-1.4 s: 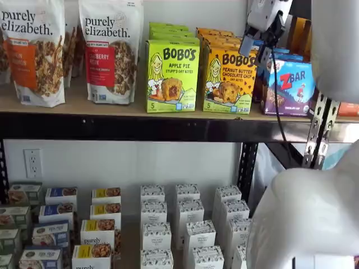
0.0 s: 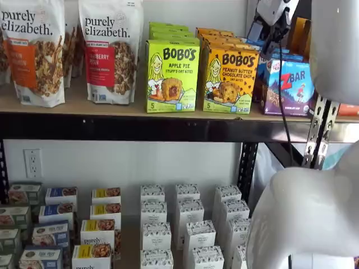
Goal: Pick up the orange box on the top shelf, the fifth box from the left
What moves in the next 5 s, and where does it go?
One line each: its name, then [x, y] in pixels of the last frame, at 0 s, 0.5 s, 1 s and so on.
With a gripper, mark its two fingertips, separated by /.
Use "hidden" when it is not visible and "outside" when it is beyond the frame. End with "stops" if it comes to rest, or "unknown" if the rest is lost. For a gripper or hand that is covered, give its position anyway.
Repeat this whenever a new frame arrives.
robot gripper: [252, 39]/[265, 58] [249, 40]/[259, 59] [246, 41]/[255, 60] [244, 43]/[254, 62] [242, 46]/[253, 65] [241, 50]/[253, 69] [242, 56]/[254, 75] [242, 58]/[253, 77] [242, 59]/[252, 78] [242, 61]/[251, 78] [243, 62]/[251, 77]

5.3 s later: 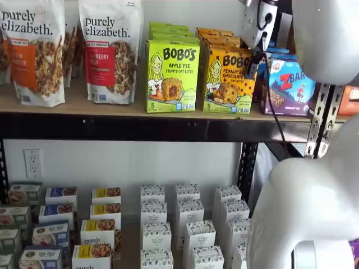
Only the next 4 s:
orange Bobo's peanut butter chocolate chip box: [229, 80] [230, 80] [230, 80] [231, 79] [232, 79] [234, 77] [235, 76] [236, 74] [239, 74]
robot gripper: [243, 63]/[250, 77] [243, 65]/[249, 78] [243, 67]/[248, 78] [244, 68]/[247, 78] [244, 67]/[247, 76] [246, 65]/[248, 74] [247, 63]/[250, 72] [249, 60]/[251, 69] [253, 59]/[256, 68]

